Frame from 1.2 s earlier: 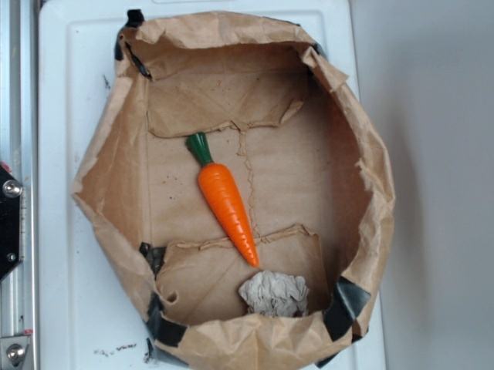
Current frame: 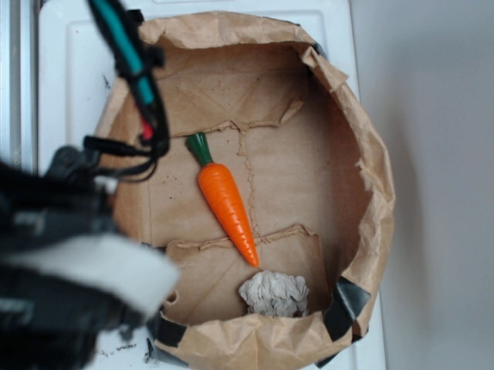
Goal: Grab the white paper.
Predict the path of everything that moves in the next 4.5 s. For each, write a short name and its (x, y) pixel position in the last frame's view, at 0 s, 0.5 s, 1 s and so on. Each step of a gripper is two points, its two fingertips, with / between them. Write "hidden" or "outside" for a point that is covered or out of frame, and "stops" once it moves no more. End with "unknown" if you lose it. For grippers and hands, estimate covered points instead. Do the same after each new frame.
black robot gripper: outside (193, 231)/(259, 197) (223, 260)/(286, 231) (238, 275)/(299, 249) (235, 284)/(295, 255) (231, 293)/(288, 261) (231, 305)/(288, 276) (245, 315)/(298, 291) (251, 313)/(298, 292) (249, 311)/(292, 291)

